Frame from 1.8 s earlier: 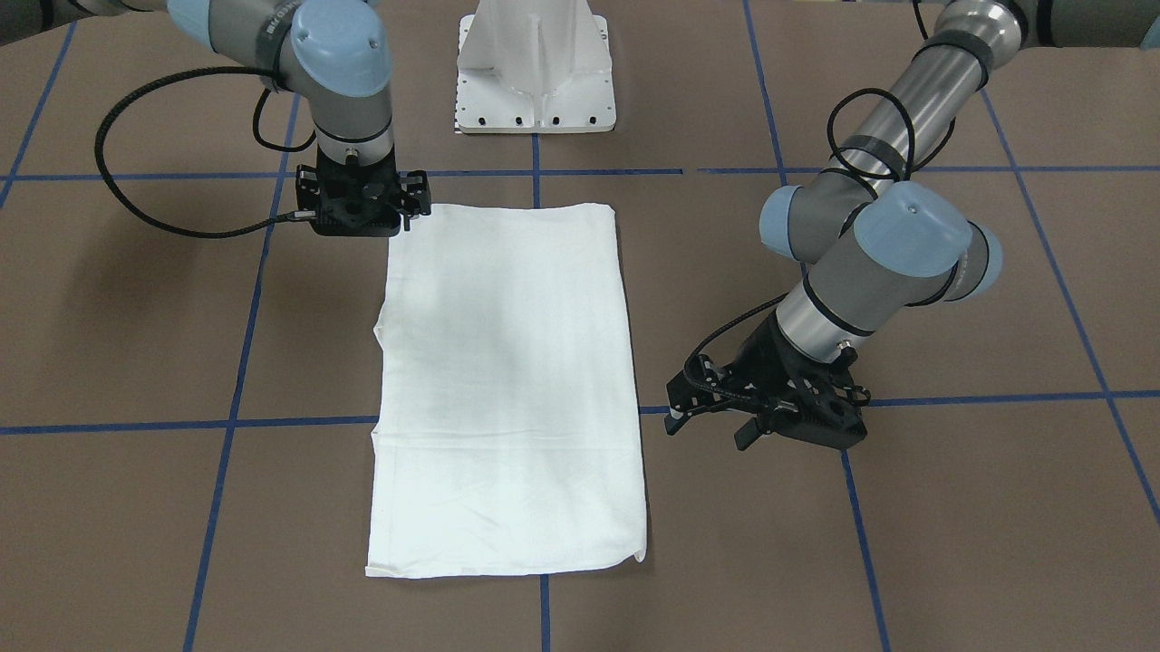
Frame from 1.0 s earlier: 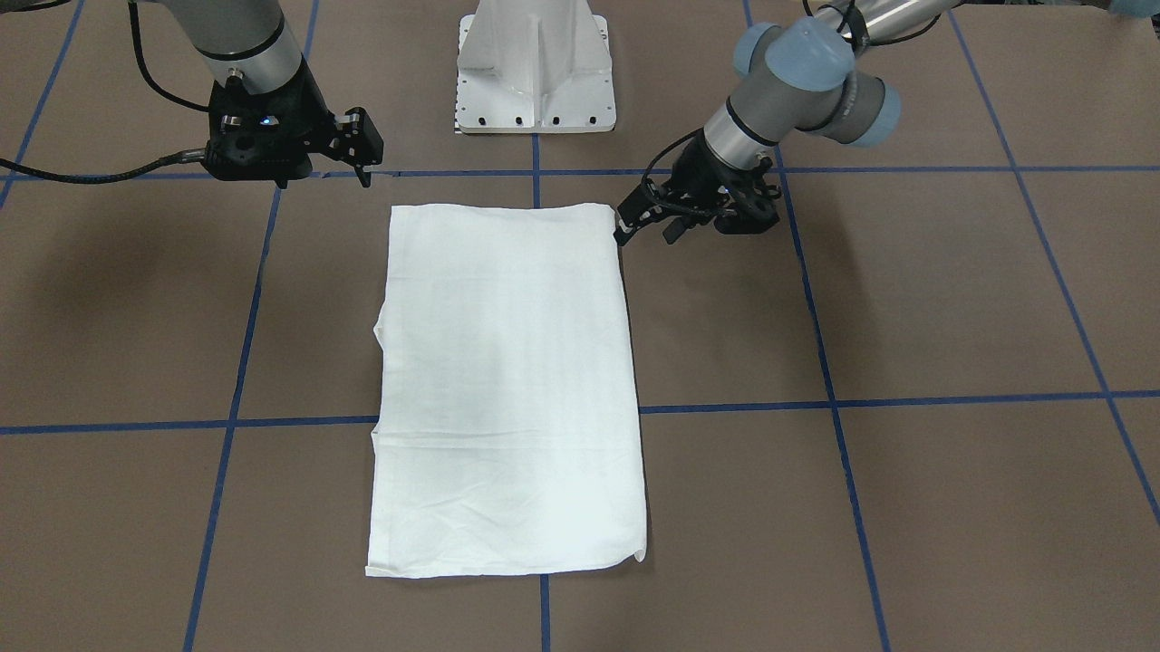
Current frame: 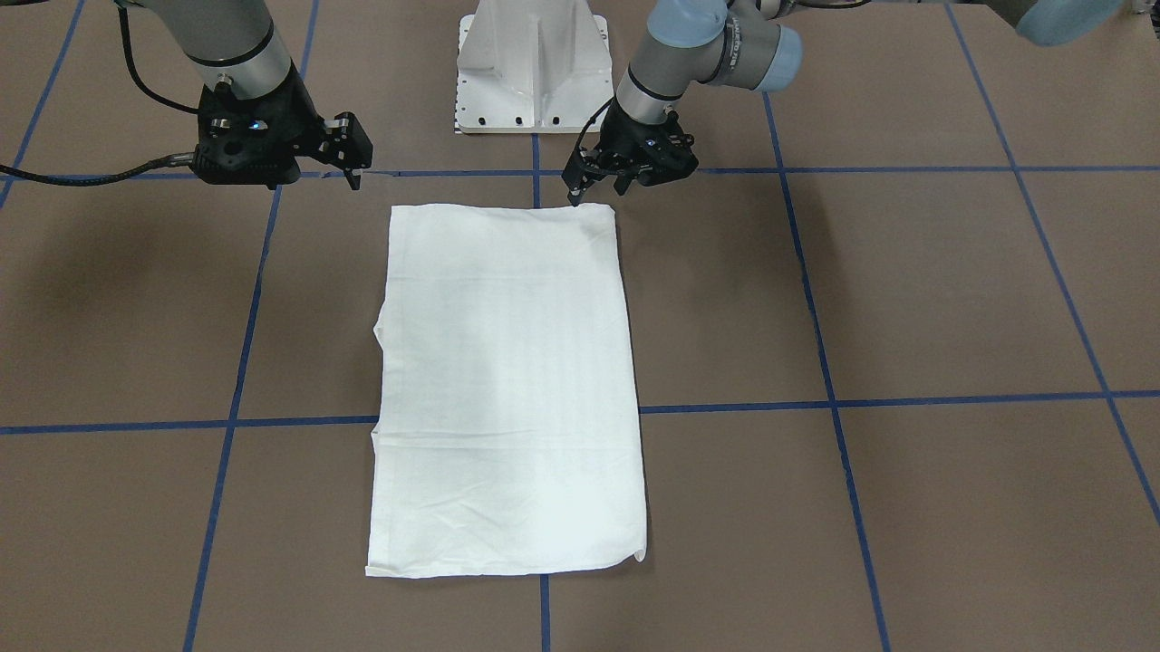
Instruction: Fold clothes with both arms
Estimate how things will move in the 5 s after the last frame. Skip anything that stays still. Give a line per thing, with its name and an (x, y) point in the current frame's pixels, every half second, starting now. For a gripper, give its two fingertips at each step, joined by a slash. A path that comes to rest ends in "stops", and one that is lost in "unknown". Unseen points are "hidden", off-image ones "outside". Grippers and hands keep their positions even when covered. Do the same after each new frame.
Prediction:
robot's left gripper: (614, 196)/(572, 205) (620, 209)/(580, 220) (616, 215)/(584, 223) (611, 217)/(585, 223) (608, 220)/(583, 226) (601, 221)/(585, 225) (587, 220)/(587, 220) stops
robot's right gripper: (355, 185)/(279, 186) (355, 185)/(279, 185) (354, 185)/(279, 185) (354, 184)/(278, 185) (349, 186)/(274, 186) (351, 186)/(276, 185) (363, 187)/(292, 176) (401, 198)/(343, 176) (416, 199)/(366, 174) (437, 200)/(390, 173) (446, 211)/(401, 184)

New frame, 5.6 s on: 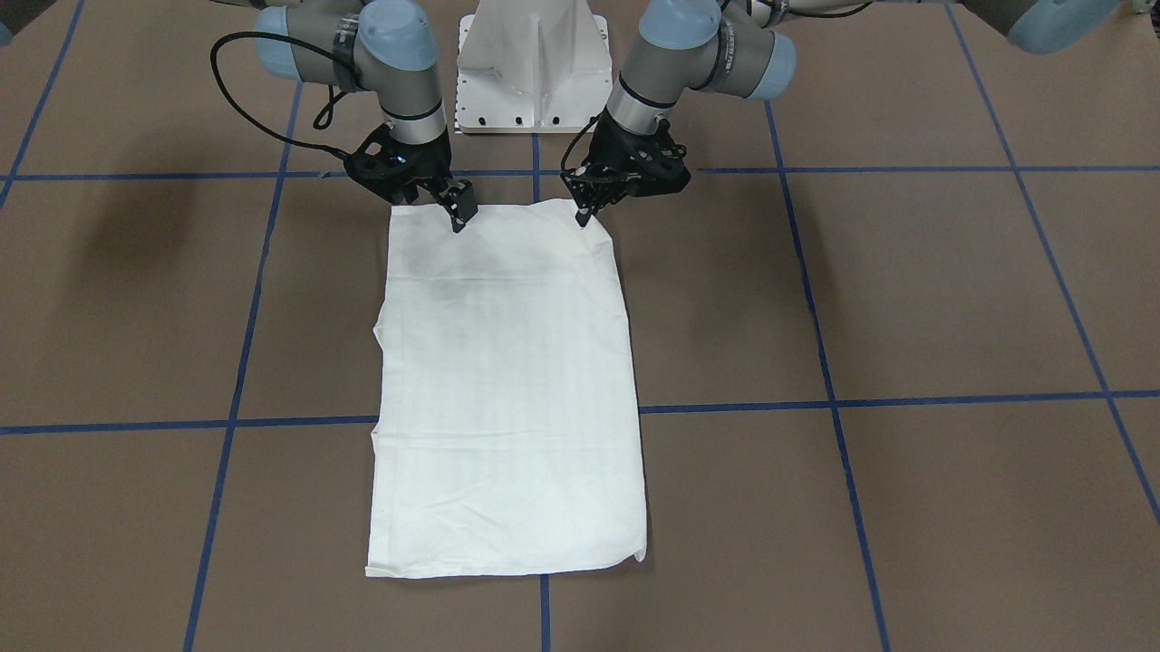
white cloth: (506, 389) (506, 389) (506, 389) (506, 389) (504, 389) (502, 387) (500, 385) (499, 382) (502, 352) (516, 255) (521, 234)
robot's left gripper: (581, 225)/(580, 225) (581, 225)/(580, 225) (581, 226)/(580, 226) (581, 226)/(580, 227) (581, 227)/(580, 227) (582, 227)/(581, 227) (582, 227)/(581, 227) (579, 224)/(578, 224) (574, 186)/(573, 186) (563, 86)/(561, 86) (572, 39)/(571, 39)
robot's right gripper: (458, 230)/(414, 203) (455, 231)/(412, 204) (451, 232)/(411, 207) (450, 231)/(410, 206) (447, 229)/(415, 208) (446, 227)/(419, 209) (442, 219)/(438, 217) (449, 219)/(446, 217) (451, 196)/(447, 194) (470, 103)/(466, 102) (469, 86)/(465, 84)

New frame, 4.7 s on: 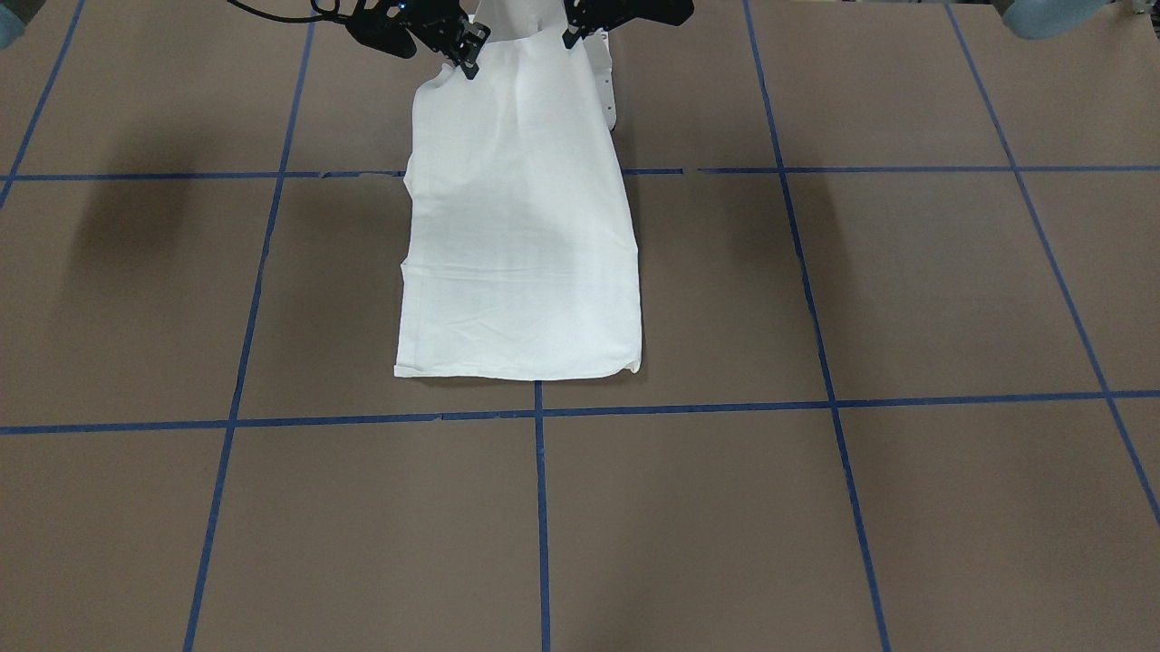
white cloth: (520, 221) (522, 241) (524, 262) (526, 279) (526, 287) (527, 295) (529, 302) stops
robot's left gripper: (566, 50)/(565, 50) (573, 58)/(571, 57) (578, 146)/(576, 146) (603, 236)/(602, 236) (604, 250)/(603, 250) (615, 276)/(614, 276) (616, 282)/(615, 282) (640, 295)/(607, 300) (667, 301)/(614, 309) (700, 315)/(642, 317) (706, 318)/(649, 321)
robot's right gripper: (472, 78)/(468, 77) (461, 112)/(457, 110) (454, 181)/(450, 179) (447, 234)/(442, 232) (463, 275)/(458, 272) (465, 288)/(461, 286) (472, 298)/(467, 295) (469, 313)/(443, 296) (475, 321)/(423, 288) (470, 339)/(414, 310) (469, 361)/(418, 334)

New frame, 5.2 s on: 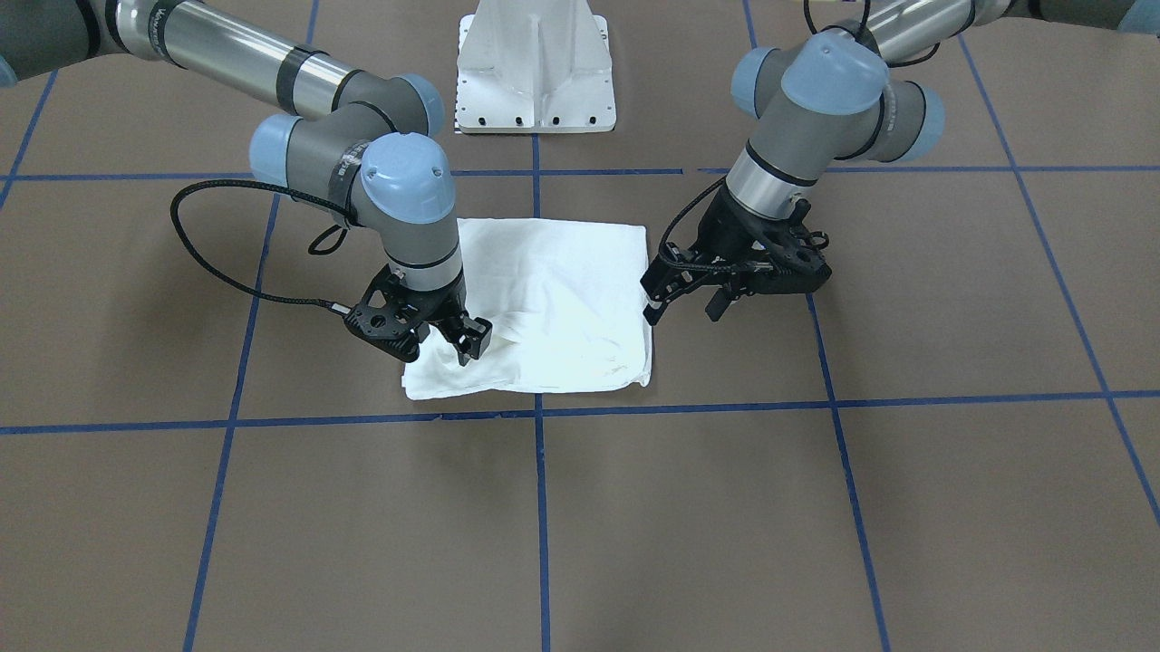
white cloth: (531, 306) (531, 306) (531, 306) (531, 306) (531, 306) (531, 306) (531, 306) (529, 307) (514, 313) (501, 319) (498, 321)
robot's left gripper: (707, 319)/(649, 322) (707, 319)/(649, 322) (706, 319)/(649, 322) (705, 319)/(648, 321) (705, 318)/(648, 321) (705, 319)/(648, 322) (707, 322)/(650, 325) (706, 322)/(649, 325) (705, 321)/(648, 324) (705, 321)/(648, 324) (750, 341)/(688, 339)
robot's right gripper: (466, 361)/(423, 338) (471, 365)/(433, 346) (467, 361)/(441, 347) (458, 351)/(454, 349) (457, 354)/(448, 349) (452, 365)/(437, 357) (449, 368)/(436, 362) (426, 366)/(425, 365) (394, 364)/(393, 364) (378, 381)/(363, 368) (264, 445)/(197, 405)

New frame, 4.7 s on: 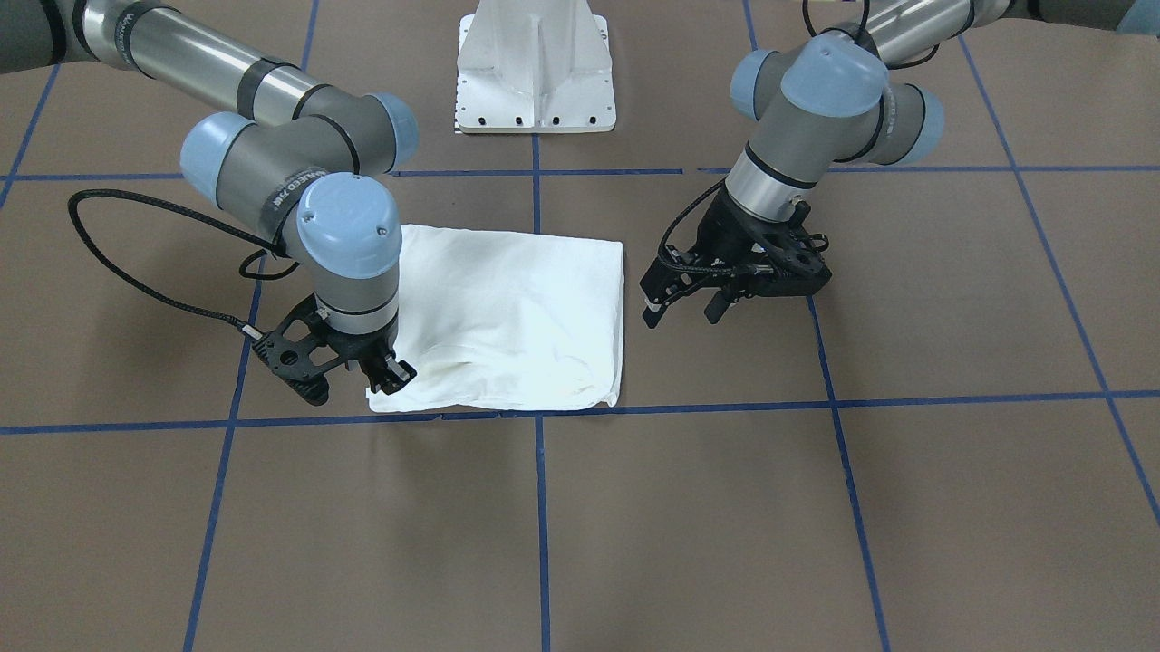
robot's left gripper: (712, 325)/(654, 327) (794, 353)/(729, 347) (1009, 375)/(931, 361) outside/(1123, 331) outside outside outside outside outside outside outside
robot's right gripper: (364, 401)/(330, 374) (158, 461)/(78, 427) outside outside outside outside outside outside outside outside outside

